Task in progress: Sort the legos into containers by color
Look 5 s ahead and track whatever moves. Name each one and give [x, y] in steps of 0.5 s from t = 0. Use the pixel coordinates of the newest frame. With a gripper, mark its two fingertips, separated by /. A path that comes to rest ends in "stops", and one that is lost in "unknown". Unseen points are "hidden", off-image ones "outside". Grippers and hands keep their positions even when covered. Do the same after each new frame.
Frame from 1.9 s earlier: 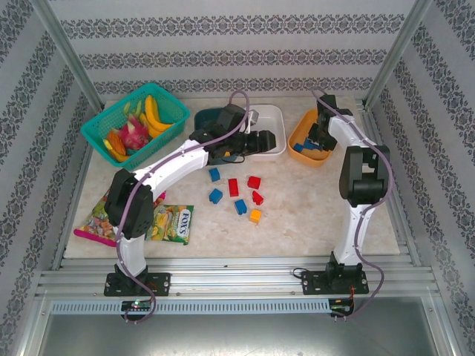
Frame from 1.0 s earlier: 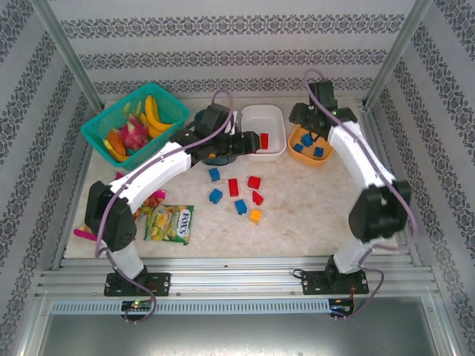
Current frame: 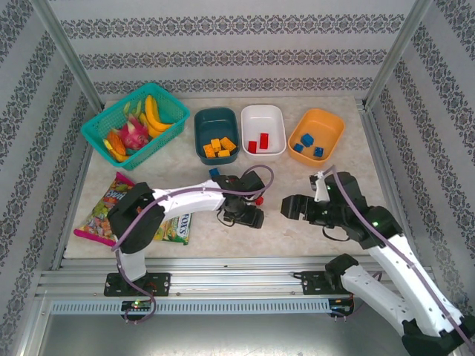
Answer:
blue lego brick: [215, 174] [215, 174] hidden [215, 174] [215, 174] [215, 174] [215, 174] [215, 174] [215, 174] [217, 175] [285, 139]
robot's left gripper: [239, 221]/[257, 225] [250, 218]/[261, 221] [247, 203]/[255, 205] [217, 134]/[224, 132] [213, 132]/[219, 130] [211, 133]/[223, 129] [190, 130]/[204, 122] [165, 197]/[180, 185] [161, 200]/[176, 188] [163, 201]/[179, 189] [208, 171]/[226, 166]
robot's right gripper: [282, 207]/[301, 211] [288, 205]/[306, 209] [284, 198]/[301, 202] [253, 160]/[270, 166] [250, 137]/[266, 146] [251, 141]/[269, 149] [223, 169]/[243, 167] [207, 174]/[226, 169] [208, 175]/[221, 171] [212, 174]/[219, 172] [280, 127]/[289, 129]

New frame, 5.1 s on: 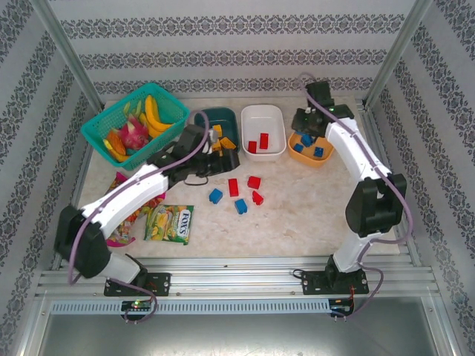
blue lego brick: [301, 130] [310, 127] [311, 128] [308, 130] hidden [308, 130] stops
long red lego brick: [233, 188] [233, 188] [233, 188] [233, 188] [233, 188] [233, 188] [233, 188] [233, 188] [233, 188] [233, 188] [243, 174]
robot's left gripper: [220, 167]/[237, 162] [244, 157]/[261, 154] [243, 156]/[261, 152] [233, 153]/[251, 150] [215, 172]/[234, 169] [222, 182]/[236, 179] [209, 187]/[227, 184] [216, 186]/[233, 185] [223, 186]/[239, 186] [227, 186]/[239, 186] [230, 189]/[238, 189]
robot's right gripper: [297, 125]/[304, 127] [316, 119]/[322, 123] [308, 126]/[317, 130] [305, 106]/[319, 113] [268, 135]/[288, 138] [263, 201]/[281, 200] stops

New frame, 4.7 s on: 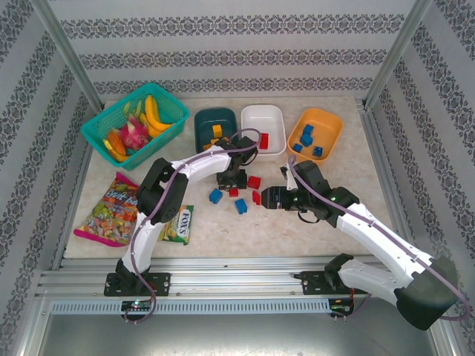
long red lego brick: [233, 188] [249, 165] [260, 150] [262, 147] [263, 146] [264, 148] stops
blue lego brick: [215, 196] [215, 196] [215, 196] [215, 196] [215, 196] [215, 196] [215, 196] [215, 196] [216, 196] [226, 189] [274, 162]
robot's left gripper: [227, 189]/[239, 189] [233, 183]/[240, 183] [270, 136]/[277, 135] [272, 139]/[278, 137] [272, 138]/[282, 135] [258, 134]/[270, 130] [178, 189]/[192, 181] [158, 202]/[173, 193] [157, 204]/[171, 195] [176, 204]/[190, 196] [230, 159]/[243, 152]
robot's right gripper: [264, 198]/[281, 198] [267, 195]/[284, 196] [289, 154]/[305, 162] [293, 150]/[307, 160] [291, 149]/[304, 160] [267, 162]/[283, 166] [216, 195]/[235, 188] [207, 194]/[225, 197] [210, 196]/[222, 200] [216, 188]/[224, 190] [279, 140]/[286, 143]

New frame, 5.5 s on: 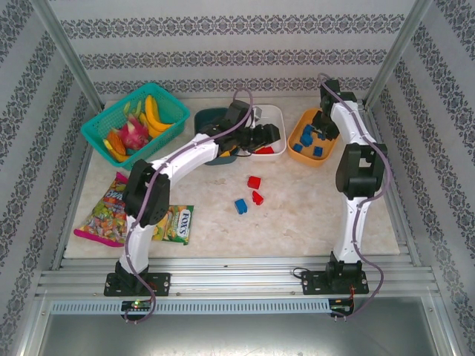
square red lego brick: [254, 182] [254, 182] [254, 182] [254, 182] [254, 182] [255, 181] [255, 170] [256, 151] [257, 131] [254, 132] [252, 133]
robot's left gripper: [266, 144]/[279, 138] [271, 144]/[284, 139] [257, 145]/[271, 140] [216, 182]/[231, 177] [208, 190]/[223, 186] [208, 190]/[223, 185] [213, 181]/[228, 176] [234, 149]/[248, 142] [231, 145]/[244, 138] [230, 147]/[243, 140] [207, 181]/[221, 175]
robot's right gripper: [320, 134]/[326, 137] [318, 135]/[328, 140] [311, 115]/[326, 121] [255, 174]/[276, 172] [253, 191]/[271, 182] [252, 183]/[263, 177] [253, 172]/[260, 169] [257, 122]/[264, 122] [252, 131]/[261, 132] [250, 126]/[262, 129] [250, 172]/[265, 170]

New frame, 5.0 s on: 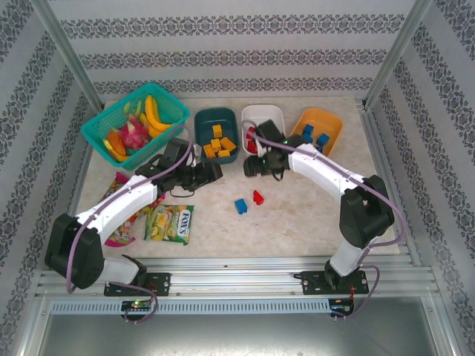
small red lego brick: [258, 198] [258, 198] [258, 197] hidden [272, 141] stops
blue lego brick: [240, 206] [240, 206] [240, 206] [240, 206] [240, 206] [240, 206] [240, 206] [241, 206] [243, 203] [269, 170] [312, 126]
robot's left gripper: [208, 181]/[221, 175] [203, 200]/[217, 194] [204, 205]/[217, 199] [218, 171]/[233, 163] [229, 154]/[243, 145] [229, 154]/[243, 146] [213, 168]/[228, 160] [187, 205]/[203, 197] [186, 205]/[201, 197] [197, 193]/[212, 184] [244, 147]/[259, 140]
robot's right gripper: [250, 171]/[265, 169] [253, 199]/[266, 195] [254, 198]/[260, 196] [262, 136]/[268, 135] [270, 141]/[275, 141] [269, 140]/[280, 140] [245, 152]/[261, 149] [234, 214]/[253, 206] [235, 207]/[244, 204] [257, 165]/[264, 164] [316, 114]/[323, 117]

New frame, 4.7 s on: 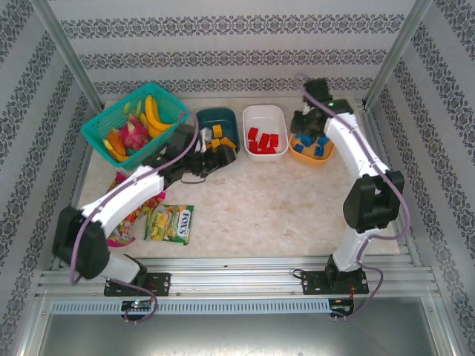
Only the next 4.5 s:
blue lego brick: [303, 135] [318, 120] [322, 126] [321, 127] stops
robot's left gripper: [220, 166]/[235, 158] [255, 137]/[269, 129] [270, 115]/[283, 108] [272, 115]/[285, 108] [271, 117]/[284, 110] [248, 124]/[264, 117] [203, 161]/[225, 153] [131, 184]/[160, 177] [126, 186]/[154, 183] [137, 173]/[162, 172]
robot's right gripper: [295, 130]/[303, 131] [318, 116]/[325, 119] [323, 123]/[329, 127] [321, 125]/[328, 128] [319, 122]/[329, 128] [315, 110]/[333, 120] [295, 168]/[323, 172] [316, 172]/[345, 177] [311, 167]/[338, 168] [311, 168]/[337, 170]

